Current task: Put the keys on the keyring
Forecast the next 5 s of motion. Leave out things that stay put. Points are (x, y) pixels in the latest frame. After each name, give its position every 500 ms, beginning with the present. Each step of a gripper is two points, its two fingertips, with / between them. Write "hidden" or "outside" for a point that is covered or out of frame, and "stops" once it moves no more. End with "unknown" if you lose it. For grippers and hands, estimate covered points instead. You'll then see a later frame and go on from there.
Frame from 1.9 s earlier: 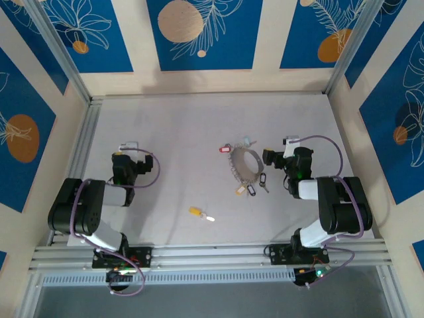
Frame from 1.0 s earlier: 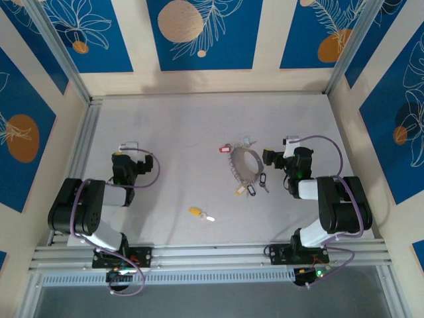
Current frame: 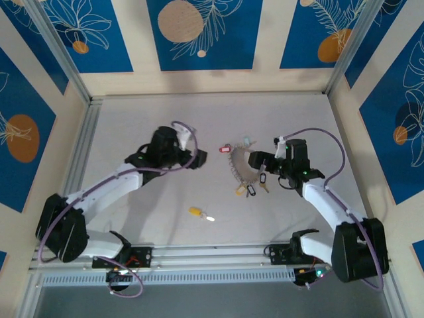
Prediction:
large metal keyring with tagged keys: (246, 166) (246, 166) (246, 166) (246, 166) (245, 166) (231, 168) (215, 173) (213, 173) (211, 172) (216, 178) (224, 185)
robot's left gripper: (187, 146)/(205, 153) (229, 167)/(239, 174) (237, 169)/(240, 173) (237, 173)/(241, 177) (239, 174)/(239, 174) (227, 172)/(227, 172) (210, 164)/(211, 164) (212, 161)/(212, 161) (212, 160)/(212, 160) stops
robot's right gripper: (251, 157)/(269, 161) (263, 149)/(277, 156) (264, 151)/(278, 159) (265, 151)/(279, 159) (267, 150)/(281, 158) (263, 154)/(276, 159) (232, 165)/(241, 162) (218, 170)/(222, 166) (214, 164)/(215, 160) (213, 165)/(213, 164) (211, 171)/(212, 168)

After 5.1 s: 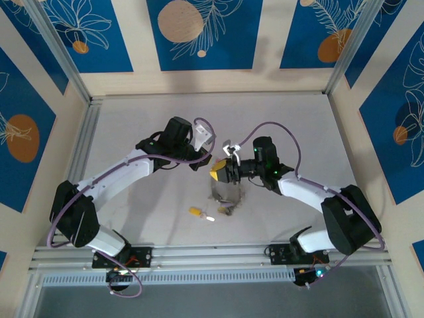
large metal keyring with tagged keys: (226, 187) (235, 191) (237, 191) (237, 191) (237, 191) (235, 191) (235, 191) (231, 183) (226, 178) (225, 169) (212, 172)
robot's left gripper: (211, 157)/(211, 157) (206, 158)/(211, 162) (221, 167)/(229, 174) (209, 169)/(216, 173) (210, 169)/(217, 172) (212, 166)/(218, 170) (211, 166)/(217, 169) (211, 166)/(216, 168) (209, 168)/(214, 170) (201, 160)/(206, 164) (199, 156)/(202, 160)
robot's right gripper: (211, 173)/(212, 170) (232, 160)/(241, 159) (249, 166)/(259, 171) (241, 178)/(252, 180) (243, 182)/(254, 183) (243, 186)/(250, 185) (245, 185)/(250, 185) (247, 185)/(247, 185) (242, 174)/(242, 174) (223, 153)/(223, 153) (211, 160)/(211, 160)

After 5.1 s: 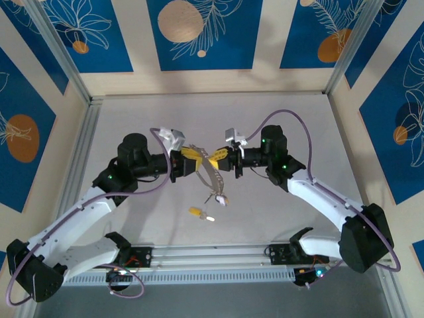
large metal keyring with tagged keys: (209, 172) (202, 171) (198, 173) (198, 176) (199, 180) (199, 183) (200, 184) (201, 184) (204, 184) (209, 184) (211, 184)
robot's left gripper: (199, 155)/(202, 159) (201, 157)/(203, 162) (203, 158)/(205, 162) (205, 161)/(205, 162) (206, 163)/(208, 166) (207, 166)/(207, 166) (207, 166)/(207, 166) (206, 166)/(206, 166) (206, 167)/(206, 167) (205, 167)/(205, 167) (206, 167)/(208, 172)
robot's right gripper: (210, 160)/(210, 159) (206, 161)/(206, 161) (205, 162)/(205, 162) (205, 165)/(205, 165) (206, 167)/(206, 166) stops

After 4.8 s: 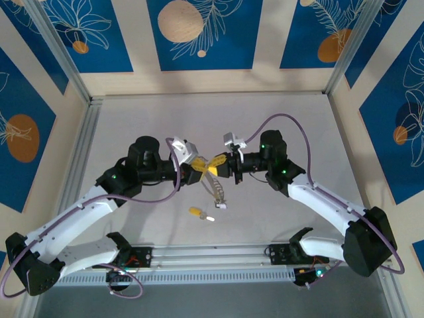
large metal keyring with tagged keys: (211, 184) (209, 185) (207, 186) (207, 187) (205, 191) (205, 195) (205, 197) (207, 197) (210, 198) (211, 194) (211, 191)
robot's left gripper: (205, 166)/(207, 171) (206, 168)/(207, 171) (206, 169)/(207, 170) (206, 170)/(206, 170) (203, 176)/(203, 176) (201, 179)/(201, 179) (202, 181)/(202, 181) (203, 181)/(203, 181) (205, 181)/(205, 181) (204, 181)/(204, 181) (204, 176)/(205, 182)
robot's right gripper: (208, 166)/(208, 166) (208, 168)/(208, 168) (207, 170)/(207, 170) (207, 171)/(206, 169) (213, 175)/(213, 168) (212, 181)/(212, 174) (204, 182)/(204, 176) (205, 182)/(205, 182) (208, 181)/(208, 181) (210, 180)/(210, 180) (211, 177)/(211, 176)

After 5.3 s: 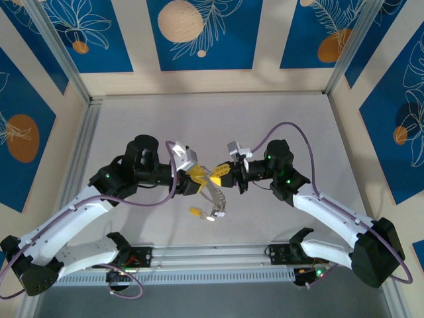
large metal keyring with tagged keys: (211, 191) (208, 194) (205, 196) (206, 198) (211, 198) (211, 198) (207, 198) (206, 201) (204, 204) (202, 205) (204, 202)
robot's left gripper: (205, 175)/(207, 183) (208, 174)/(209, 181) (209, 177)/(209, 178) (210, 178)/(210, 178) (209, 180)/(209, 180) (204, 183)/(204, 183) stops
robot's right gripper: (210, 177)/(210, 177) (210, 178)/(210, 178) (209, 178)/(209, 178) (209, 178)/(209, 178) (210, 181)/(210, 176) (217, 183)/(217, 177) (213, 188)/(215, 181) (207, 188)/(208, 181) (204, 188)/(204, 184) stops

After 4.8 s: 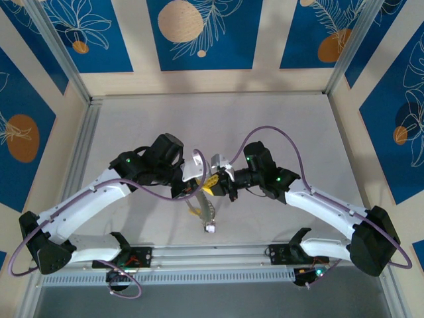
large metal keyring with tagged keys: (202, 205) (206, 197) (209, 197) (209, 197) (208, 197) (208, 198) (212, 200) stops
robot's left gripper: (202, 187)/(202, 187) (205, 182)/(206, 188) (203, 185)/(204, 191) (206, 181)/(207, 187) (208, 180)/(209, 185) (206, 181)/(207, 186) (205, 180)/(206, 186) (208, 180)/(209, 186) (210, 181)/(210, 182) (210, 182)/(210, 182) (207, 184)/(207, 185)
robot's right gripper: (204, 188)/(204, 188) (208, 183)/(208, 182) (212, 181)/(212, 181) (212, 183)/(212, 182) (212, 184)/(212, 184) (212, 184)/(212, 184) (212, 181)/(212, 181) (212, 181)/(212, 181) (213, 182)/(212, 181) (212, 181)/(212, 181) (220, 182)/(221, 172)

